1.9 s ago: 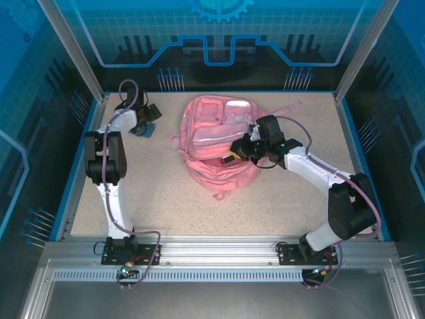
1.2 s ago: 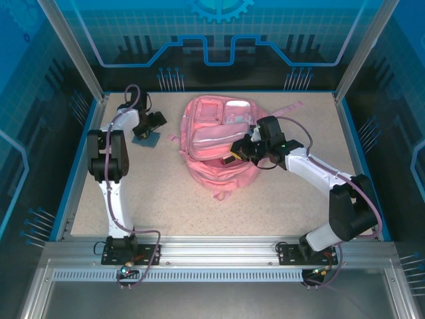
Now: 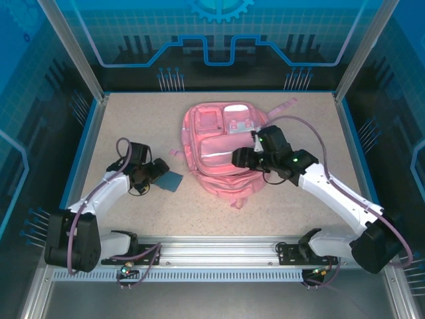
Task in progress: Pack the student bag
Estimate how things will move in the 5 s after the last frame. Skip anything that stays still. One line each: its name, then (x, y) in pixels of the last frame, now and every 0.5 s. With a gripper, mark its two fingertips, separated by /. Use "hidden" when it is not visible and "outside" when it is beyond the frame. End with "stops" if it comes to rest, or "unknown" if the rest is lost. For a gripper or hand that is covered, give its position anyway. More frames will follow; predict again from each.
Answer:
teal wallet: (168, 179) (168, 179) (168, 179) (169, 179) (179, 164) (243, 146) (272, 151) (278, 158) (274, 166) (259, 160) hidden
robot's left gripper: (149, 184)/(164, 170) (150, 188)/(158, 179) (156, 187)/(160, 182) (158, 186)/(160, 183) (152, 179)/(161, 170) (187, 162)/(206, 162) (227, 154)/(238, 166) (231, 158)/(234, 163) (233, 150)/(233, 150) (239, 139)/(239, 139) (246, 130)/(246, 130)
robot's right gripper: (234, 159)/(247, 161) (171, 170)/(181, 166) (166, 175)/(176, 171) (168, 176)/(173, 174) (176, 163)/(177, 163) (254, 141)/(255, 141) (282, 151)/(283, 151) (284, 157)/(284, 157) (281, 163)/(281, 163) (264, 160)/(265, 161) (248, 144)/(251, 148)

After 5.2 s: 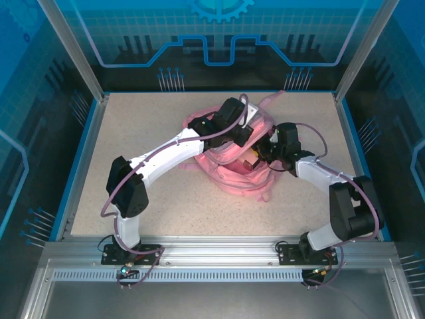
robot's left gripper: (246, 129)/(246, 129) (231, 133)/(243, 138) (198, 172)/(213, 177) (205, 175)/(214, 179) (209, 171)/(215, 174) (211, 175)/(212, 175) (208, 172)/(209, 172) (219, 177)/(220, 178) (192, 166)/(206, 165) (185, 172)/(199, 165) (195, 173)/(203, 167)
robot's right gripper: (247, 142)/(251, 147) (266, 158)/(273, 164) (250, 157)/(266, 160) (237, 165)/(252, 166) (236, 174)/(252, 176) (233, 179)/(247, 180) (225, 174)/(234, 176) (223, 170)/(232, 172) (226, 179)/(238, 178) (219, 185)/(227, 183) (223, 182)/(224, 181)

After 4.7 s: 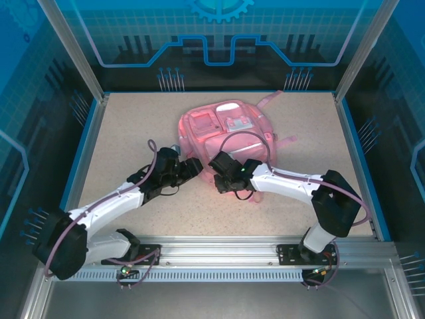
pink backpack: (227, 146) (227, 146) (228, 146) (228, 146) (228, 146) (225, 146) (213, 145) (207, 144) stops
robot's left gripper: (190, 173)/(201, 166) (198, 172)/(204, 167) (199, 169)/(205, 164) (200, 168)/(205, 163) (205, 165)/(205, 165) (195, 162)/(197, 160) (170, 169)/(179, 159) (178, 169)/(184, 161) (184, 165)/(185, 164) (183, 166)/(183, 166) (182, 167)/(182, 167)
robot's right gripper: (221, 183)/(226, 182) (223, 181)/(224, 181) (223, 180)/(224, 180) (223, 180)/(224, 180) (228, 179)/(228, 179) (257, 168)/(258, 168) (206, 168)/(206, 167) (195, 171)/(195, 170) (199, 174)/(199, 174) (232, 164)/(232, 164) (239, 149)/(239, 149)

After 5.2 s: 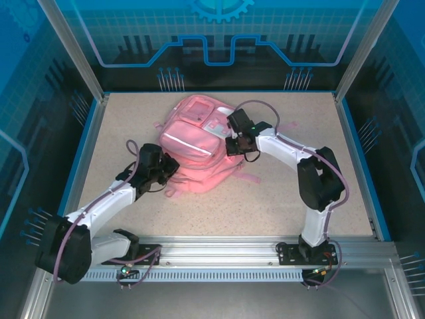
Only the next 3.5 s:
pink backpack: (203, 143) (184, 130) (184, 130) (184, 130) (184, 130) (184, 130) stops
robot's left gripper: (176, 165)/(176, 165) (161, 162)/(170, 154) (140, 149)/(159, 136) (126, 167)/(149, 158) (128, 166)/(152, 163) (137, 154)/(160, 155) (140, 152)/(162, 152) (139, 149)/(161, 149)
robot's right gripper: (232, 150)/(233, 150) (210, 135)/(212, 134) (230, 115)/(255, 109) (284, 138)/(310, 139) (278, 153)/(301, 151) (274, 150)/(296, 146) stops

